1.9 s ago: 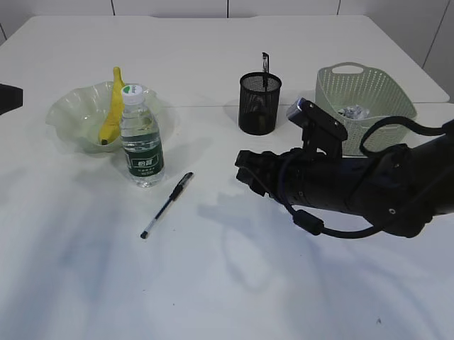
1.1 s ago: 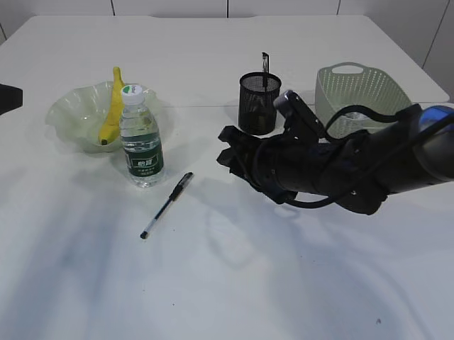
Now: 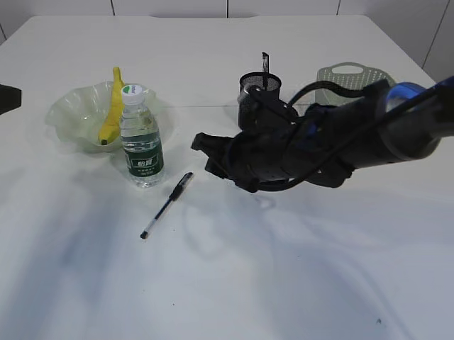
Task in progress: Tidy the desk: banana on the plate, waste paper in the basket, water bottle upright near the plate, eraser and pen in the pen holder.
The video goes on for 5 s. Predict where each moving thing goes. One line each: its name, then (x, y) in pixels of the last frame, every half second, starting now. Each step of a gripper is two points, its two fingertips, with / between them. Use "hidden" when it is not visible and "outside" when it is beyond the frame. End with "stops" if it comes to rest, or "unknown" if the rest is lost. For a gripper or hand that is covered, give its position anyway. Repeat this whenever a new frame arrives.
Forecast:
robot's right gripper: (206, 165)/(220, 171) (214, 156)/(229, 159) (208, 151)/(223, 154) (215, 148)/(231, 151) (185, 146)/(201, 149) (183, 157)/(198, 160) (179, 170)/(194, 172) (172, 170)/(187, 173) (172, 177)/(187, 180) (172, 188)/(187, 190) (181, 190)/(195, 192)

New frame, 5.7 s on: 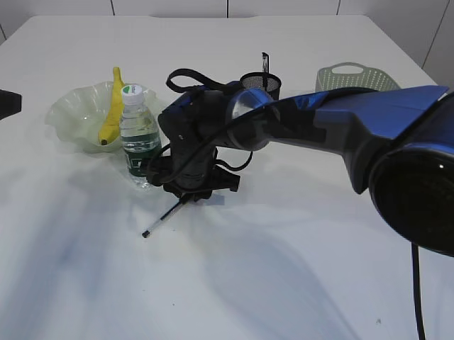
black and clear pen: (173, 210) (174, 217) (188, 225) (189, 226) (189, 226) (188, 227) (189, 227) (192, 228) (196, 229) (196, 207) (196, 169)
robot's right gripper: (181, 193)/(195, 196) (181, 204)/(196, 207) (199, 211)/(214, 213) (206, 204)/(222, 206) (193, 214)/(208, 219) (192, 214)/(206, 221) (196, 215)/(210, 221) (200, 213)/(214, 218) (206, 214)/(210, 215) (207, 197)/(211, 198) (199, 152)/(203, 153)

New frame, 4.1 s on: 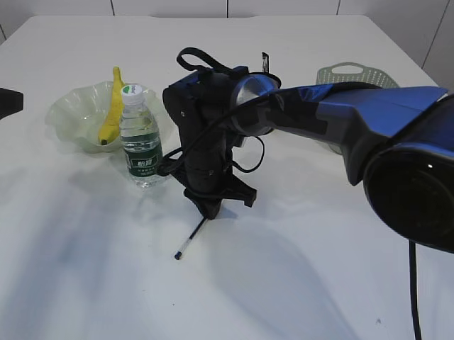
black and clear pen: (196, 229) (195, 200) (197, 158) (211, 123) (234, 81) (259, 37) (276, 11) (277, 12) (270, 40) (266, 67) (266, 84)
robot's left gripper: outside/(21, 99) outside/(21, 99) outside/(21, 99) outside/(19, 99) outside/(17, 100) outside/(16, 100) outside/(16, 100) outside/(16, 100) outside/(15, 101) stops
robot's right gripper: (208, 211)/(211, 213) (205, 187)/(209, 188) (200, 138)/(203, 139) (215, 97)/(218, 97) (236, 52)/(240, 52) (264, 8)/(268, 8) outside outside (270, 16)/(273, 16) (267, 35)/(270, 35) (268, 46)/(271, 46)

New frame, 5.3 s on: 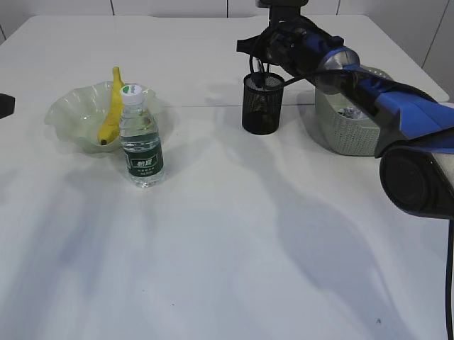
black and clear pen: (267, 85) (271, 86) (266, 87) (265, 90) (265, 91) (260, 92) (255, 93) stops
robot's right gripper: (268, 47)/(271, 47) (276, 55)/(279, 55) (267, 51)/(270, 50) (263, 52)/(266, 52) (262, 53)/(267, 52) (267, 58)/(273, 58) (267, 59)/(274, 58) (269, 54)/(276, 54) (271, 50)/(278, 49) (261, 46)/(273, 45) (263, 8)/(277, 7)

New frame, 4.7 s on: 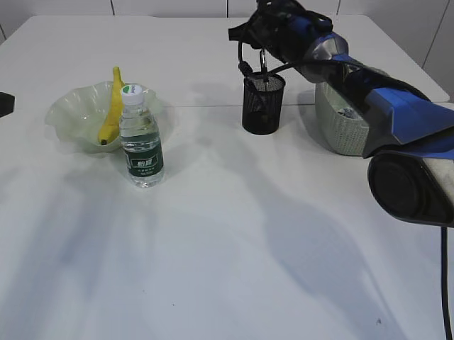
robot's left gripper: outside/(12, 101) outside/(11, 101) outside/(6, 64) outside outside outside stops
robot's right gripper: (261, 33)/(274, 31) (267, 2)/(281, 1) outside outside outside stops

